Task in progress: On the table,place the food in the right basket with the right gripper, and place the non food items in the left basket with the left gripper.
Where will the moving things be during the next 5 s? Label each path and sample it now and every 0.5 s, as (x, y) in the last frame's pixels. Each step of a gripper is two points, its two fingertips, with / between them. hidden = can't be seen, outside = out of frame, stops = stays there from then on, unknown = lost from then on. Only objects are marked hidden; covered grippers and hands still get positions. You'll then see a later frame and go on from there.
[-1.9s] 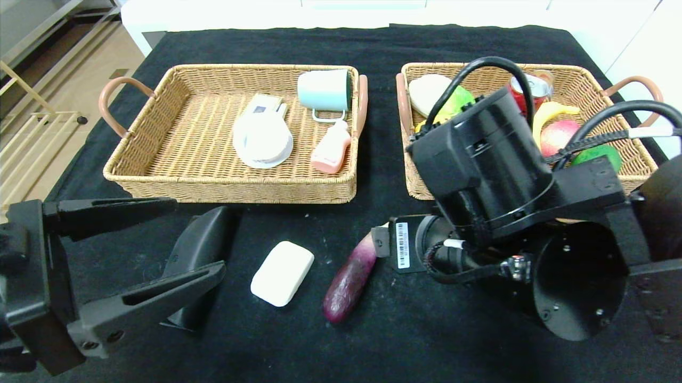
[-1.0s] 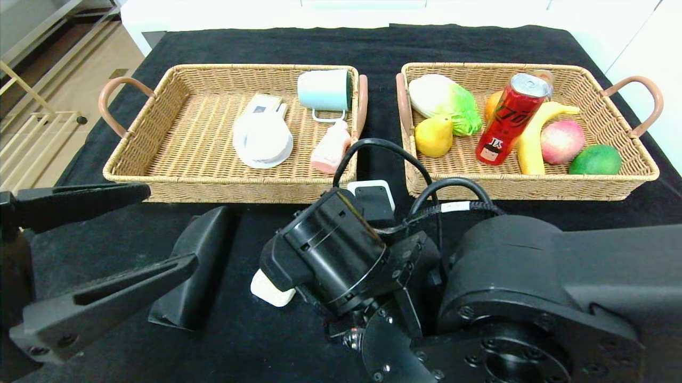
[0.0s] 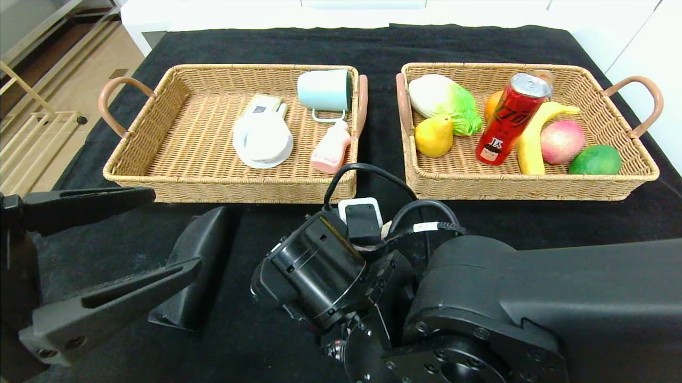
purple eggplant: (353, 274) hidden hidden hidden hidden hidden (522, 220) (566, 208) (585, 172) (588, 131) (577, 124)
left gripper: (201, 264)/(156, 194) (202, 265)/(156, 194) (202, 266)/(156, 195) (201, 268)/(155, 196) (206, 269)/(160, 198) (212, 270)/(165, 200) (217, 271)/(170, 202) (218, 273)/(170, 203) stops
right gripper: (323, 271)/(383, 289) (330, 272)/(375, 287) (338, 274)/(368, 284) (343, 273)/(373, 284) (391, 258)/(428, 262) (440, 242)/(483, 240) (488, 228)/(538, 220) (531, 215)/(582, 207) (553, 176)/(601, 170) (558, 135)/(604, 130) (549, 130)/(593, 124)

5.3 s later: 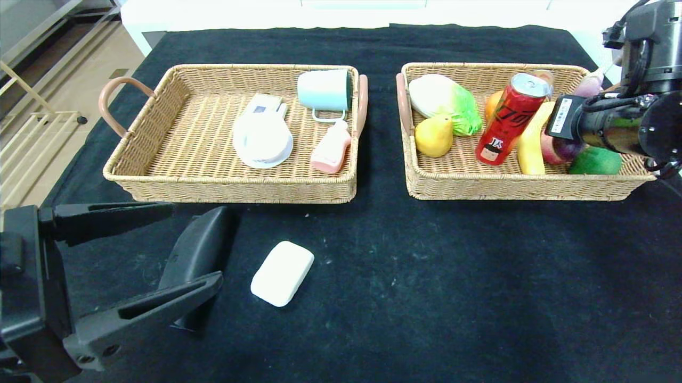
purple eggplant: (571, 120) (558, 130) (549, 136) stops
left gripper: (222, 277)/(174, 209) (222, 277)/(174, 209) (225, 278)/(178, 210) (234, 282)/(191, 215) (246, 288)/(203, 222) (252, 285)/(206, 220) (245, 275)/(192, 213) (225, 270)/(163, 221) (209, 270)/(144, 238) (215, 266)/(160, 241) (223, 270)/(162, 245)
right gripper: (545, 127)/(587, 121) (539, 127)/(580, 120) (530, 140)/(578, 127) (505, 186)/(565, 167) (474, 252)/(522, 212) (469, 303)/(502, 240) (482, 325)/(510, 252) (498, 329)/(525, 250) (510, 330)/(535, 247) stops

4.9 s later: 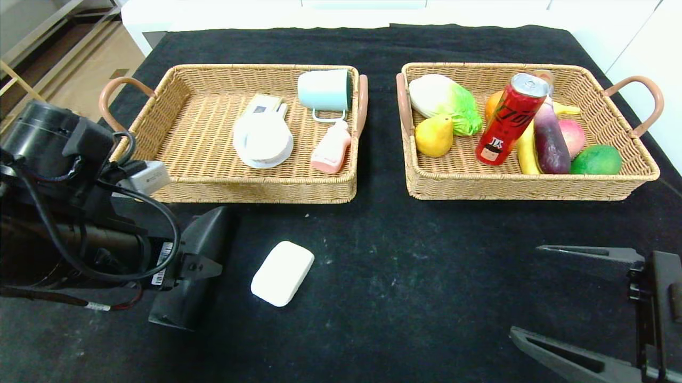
black glasses case: (195, 268) (195, 268) (195, 268) (195, 268) (196, 267) (198, 267) (198, 267) (192, 259) (169, 201) (163, 131) (173, 95)
left gripper: (223, 269)/(162, 245) (225, 272)/(163, 248) (226, 274)/(165, 250) (227, 277)/(167, 254) (211, 276)/(176, 259) (211, 276)/(179, 261) (210, 277)/(178, 261) (204, 271)/(172, 255) (184, 219)/(151, 206) (180, 152)/(147, 142) (191, 115)/(159, 107)
right gripper: (510, 331)/(536, 248) (509, 332)/(535, 249) (508, 333)/(535, 249) (507, 334)/(534, 250) (507, 335)/(534, 251) (507, 336)/(533, 252) (506, 338)/(532, 254) (505, 339)/(531, 255) (503, 343)/(529, 258) stops

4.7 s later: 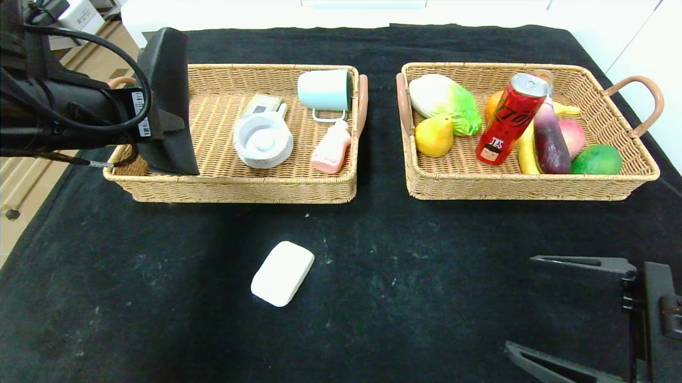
black glasses case: (167, 104) (178, 88) (183, 81) (201, 100) (217, 120) stops
left gripper: (184, 123)/(152, 116) (196, 107)/(164, 99) (201, 100)/(169, 92) (206, 99)/(166, 87) (219, 104)/(168, 87) (248, 138)/(193, 117) (278, 202)/(220, 177) (296, 263)/(239, 238) (303, 281)/(248, 257) (305, 289)/(252, 264) (303, 288)/(257, 266)
right gripper: (505, 346)/(530, 259) (506, 349)/(530, 259) (506, 350)/(530, 260) (505, 351)/(529, 262) (505, 355)/(528, 264) (506, 361)/(527, 267) (507, 368)/(527, 270) (508, 374)/(527, 272) stops

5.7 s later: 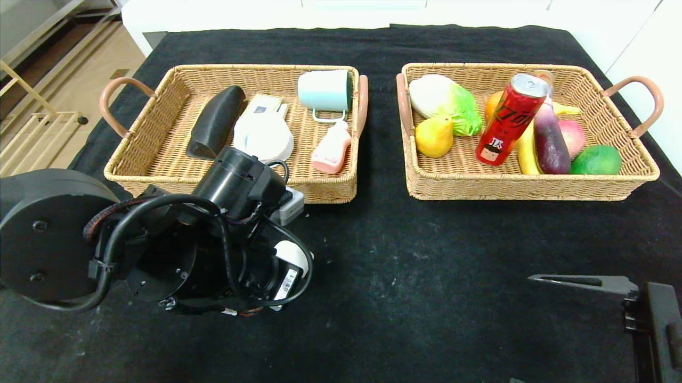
white soap bar: (282, 274) (282, 276) (276, 272) (258, 252) (227, 212) (205, 163) (199, 137) (197, 121) (202, 114) (212, 120) (230, 136)
round white dish: (263, 140) (263, 140) (263, 140) (263, 140) (263, 140) (263, 140) (263, 140) (263, 140) (263, 140) (265, 142) (277, 150)
left gripper: (299, 286)/(264, 269) (298, 288)/(264, 270) (295, 284)/(258, 266) (283, 263)/(241, 246) (257, 218)/(210, 205) (235, 168)/(189, 158) (229, 140)/(183, 132) (226, 123)/(181, 117) (229, 116)/(185, 109) (236, 121)/(193, 112) (244, 126)/(198, 111)
right gripper: (509, 382)/(527, 278) (511, 382)/(529, 278) (512, 382)/(530, 278) (513, 378)/(532, 274) (515, 358)/(538, 262) (521, 333)/(547, 246) (524, 327)/(552, 242) (524, 330)/(552, 244) (521, 336)/(548, 248) stops

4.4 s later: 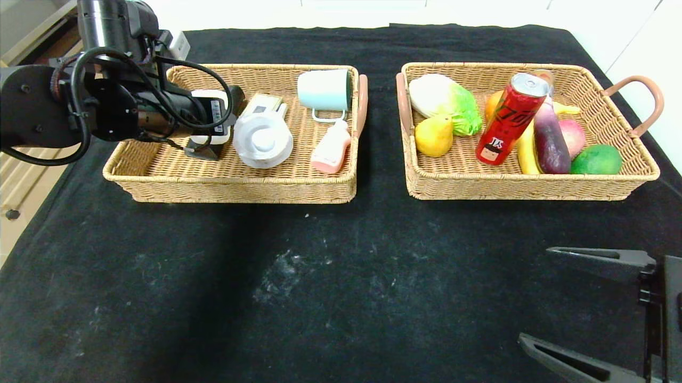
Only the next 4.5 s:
white soap bar: (209, 117) (227, 133) (240, 145) stops
round white dish: (263, 140) (274, 148) (282, 154) stops
left gripper: (234, 120)/(192, 112) (242, 125)/(197, 111) (247, 130)/(198, 112) (216, 143)/(165, 125) (157, 163)/(107, 151) outside outside outside outside outside
right gripper: (519, 338)/(546, 250) (519, 337)/(546, 249) (518, 334)/(545, 248) (527, 317)/(558, 240) (554, 293)/(590, 229) outside outside outside outside outside

